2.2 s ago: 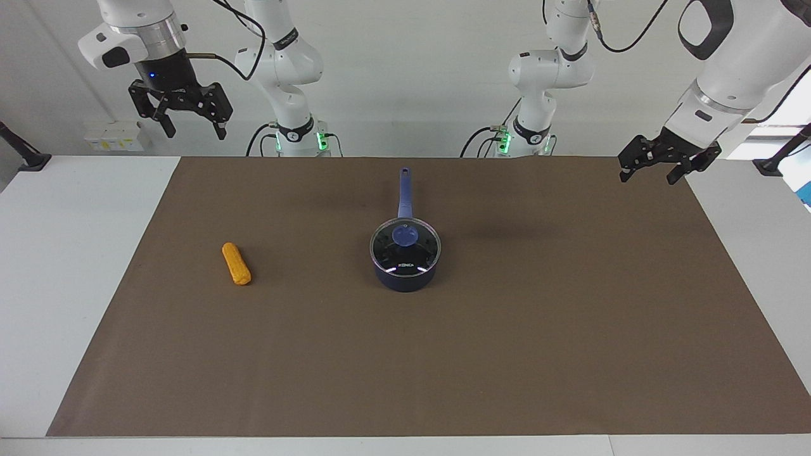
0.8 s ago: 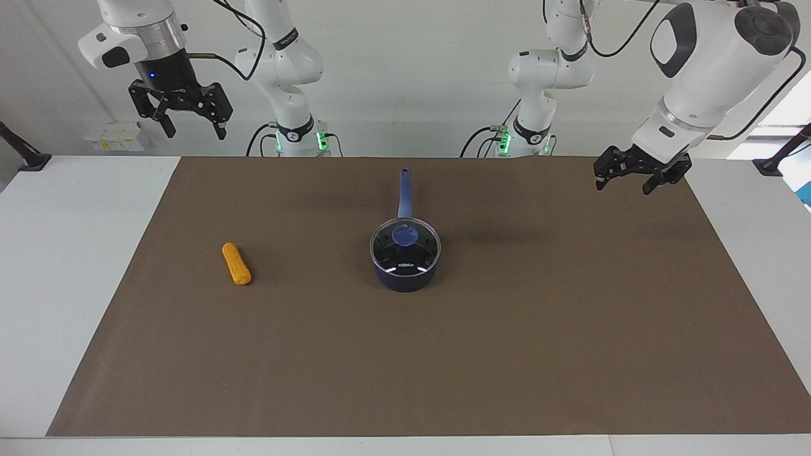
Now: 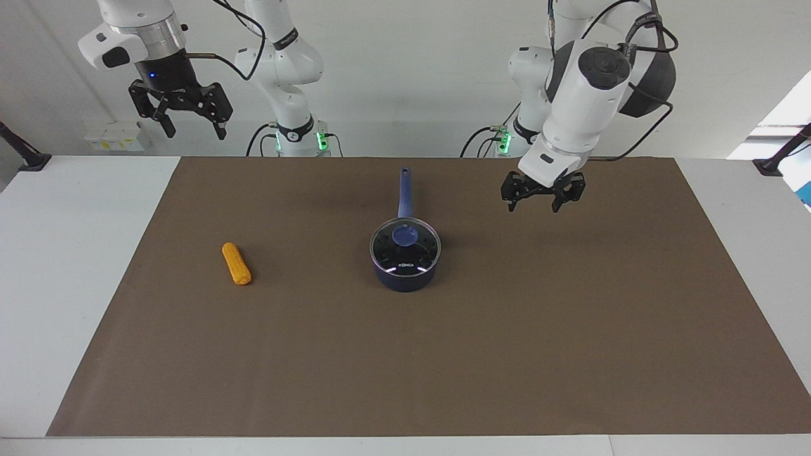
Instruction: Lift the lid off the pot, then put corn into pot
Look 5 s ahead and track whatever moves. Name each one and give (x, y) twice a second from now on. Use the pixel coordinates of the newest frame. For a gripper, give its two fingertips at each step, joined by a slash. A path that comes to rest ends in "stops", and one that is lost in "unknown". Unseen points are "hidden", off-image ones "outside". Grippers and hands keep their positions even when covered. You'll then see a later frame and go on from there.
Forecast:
glass lid with blue knob: (405, 246) (405, 246) (405, 246) (405, 246) (405, 246) (405, 246) (405, 246) (406, 245) (419, 242) (460, 250) (509, 262)
robot's left gripper: (513, 208)/(554, 208) (463, 227)/(501, 225) (420, 241)/(456, 236) (389, 247)/(424, 239) (391, 249)/(426, 241) (390, 245)/(425, 238) (393, 244)/(419, 240) (396, 243)/(413, 240) (406, 237)/(423, 234) (452, 248)/(470, 248) (501, 259)/(519, 261)

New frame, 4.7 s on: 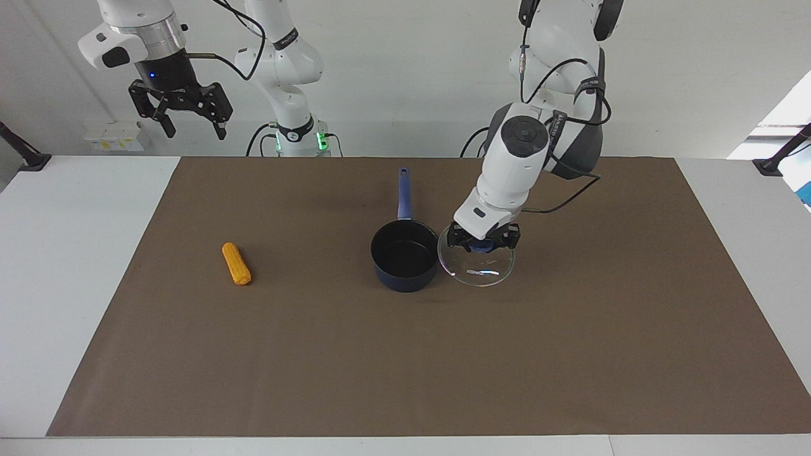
glass lid with blue knob: (476, 255) (522, 264) (556, 267) (587, 259) (605, 246) (611, 239) stops
yellow corn cob: (236, 263) (236, 263) (236, 263) (236, 263) (236, 263) (236, 263) (236, 263) (236, 263) (231, 266) (233, 251) (268, 234)
robot's left gripper: (468, 251)/(486, 252) (514, 262)/(532, 265) (559, 263)/(576, 269) (593, 251)/(609, 258) (603, 233)/(618, 241) (604, 228)/(622, 238) (614, 227)/(648, 242) (604, 233)/(642, 239) (598, 228)/(637, 227) (614, 201)/(655, 200) (623, 176)/(666, 177)
robot's right gripper: (173, 134)/(220, 136) (173, 134)/(220, 136) (173, 134)/(220, 136) (175, 135)/(223, 135) (184, 198)/(230, 189) (201, 275)/(238, 258) (216, 278)/(249, 259) (224, 275)/(251, 259) (228, 274)/(241, 267) (224, 254)/(239, 250) (268, 230)/(285, 229)

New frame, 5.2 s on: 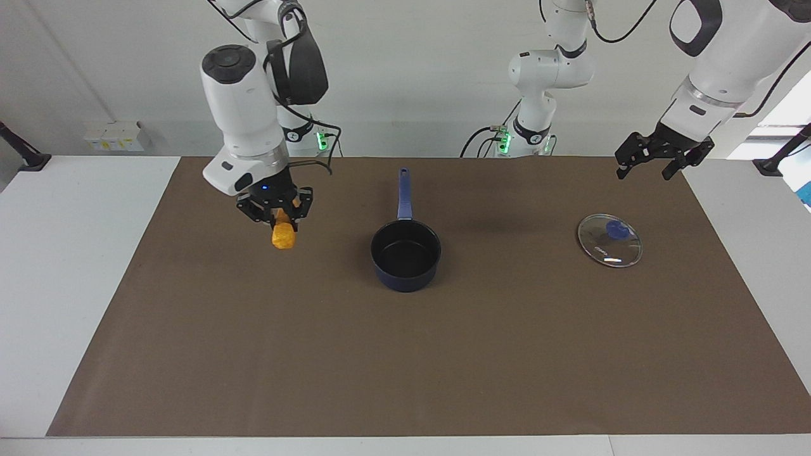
yellow corn cob: (283, 231) (357, 237) (397, 242) (405, 252) (405, 259) stops
robot's right gripper: (293, 229)/(310, 227) (366, 233)/(382, 232) (397, 245)/(411, 244) (400, 257)/(413, 256) (398, 258)/(412, 257) (387, 258)/(421, 256) (340, 244)/(380, 245) (261, 196)/(306, 196) (214, 158)/(259, 158) (189, 123)/(236, 123) (188, 128)/(235, 127)

